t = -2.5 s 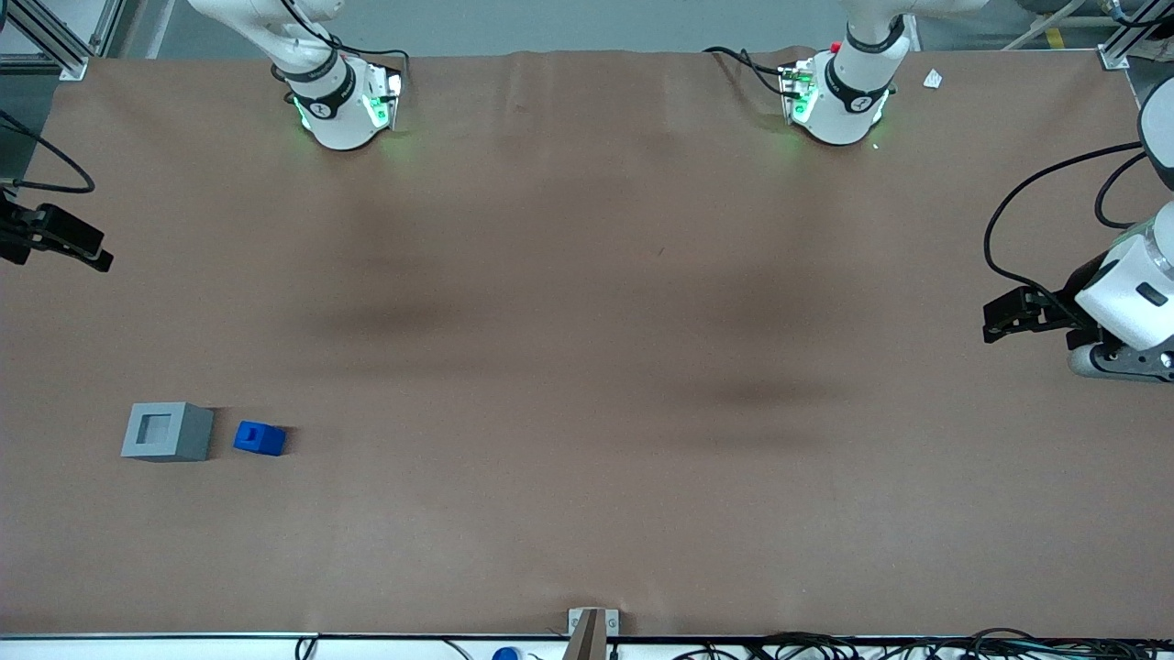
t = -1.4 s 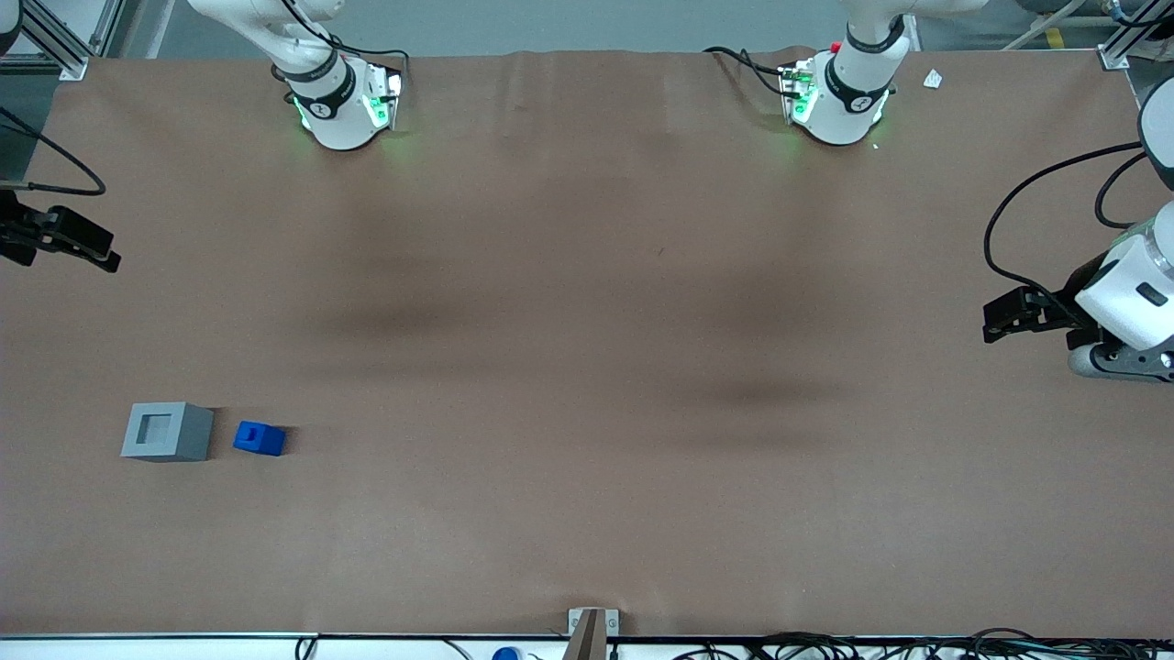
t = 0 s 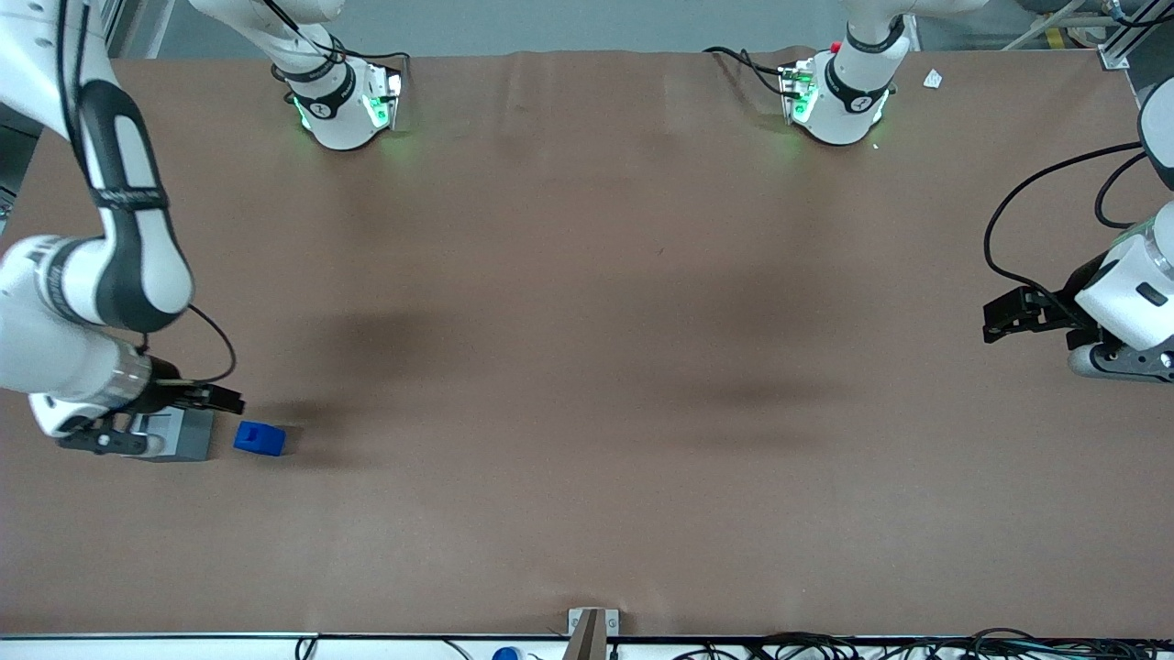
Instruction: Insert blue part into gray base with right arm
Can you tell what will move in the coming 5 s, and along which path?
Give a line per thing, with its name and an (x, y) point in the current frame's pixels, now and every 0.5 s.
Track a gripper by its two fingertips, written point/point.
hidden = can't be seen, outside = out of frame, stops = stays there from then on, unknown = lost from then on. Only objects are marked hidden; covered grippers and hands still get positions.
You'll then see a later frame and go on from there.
blue block: (259, 438) (260, 439) (260, 440) (262, 441) (240, 436) (212, 429) (189, 422) (168, 417) (148, 415) (139, 422) (137, 427)
gripper: (188, 403)/(239, 408) (230, 422)/(279, 423) (235, 428)/(271, 430) (241, 431)/(266, 432) (239, 430)/(264, 431) (195, 427)/(222, 428) (163, 415)/(190, 414) (146, 408)/(174, 406) (118, 405)/(145, 404) (113, 418)/(141, 416) (109, 420)/(137, 418)

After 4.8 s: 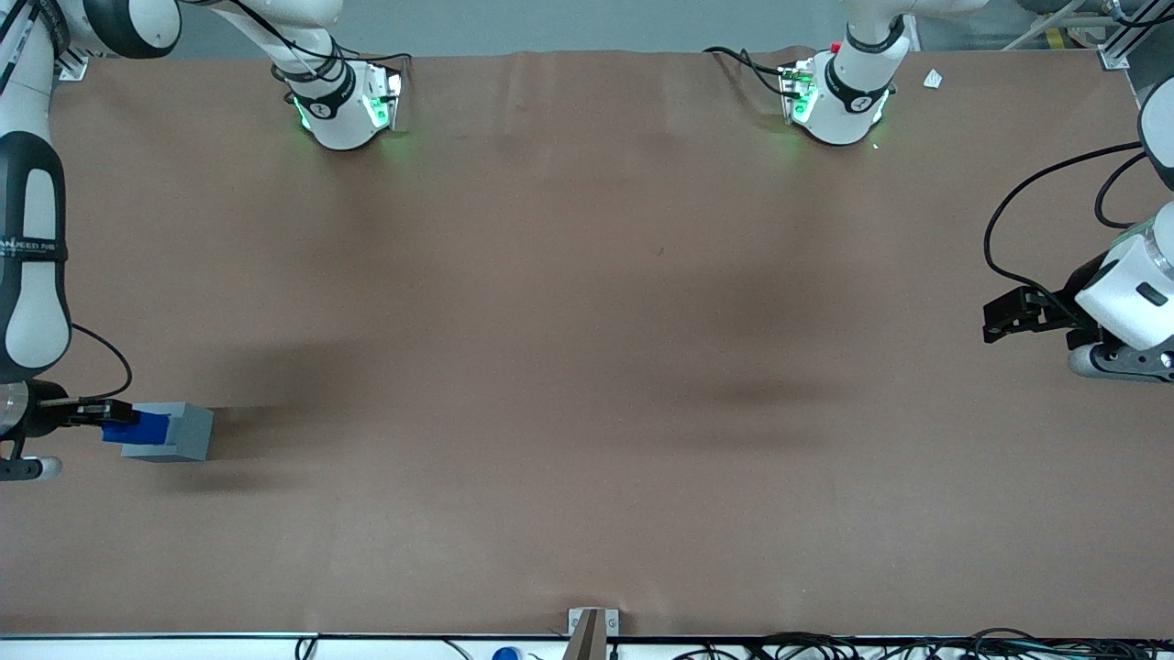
gripper: (109, 420)/(137, 418) (112, 419)/(140, 417) (113, 418)/(141, 416) (107, 419)/(135, 417) (109, 418)/(137, 416) (112, 420)/(140, 418) (112, 421)/(140, 419) (113, 422)/(141, 420) (111, 425)/(139, 424) (97, 428)/(143, 425) (102, 399)/(150, 398)

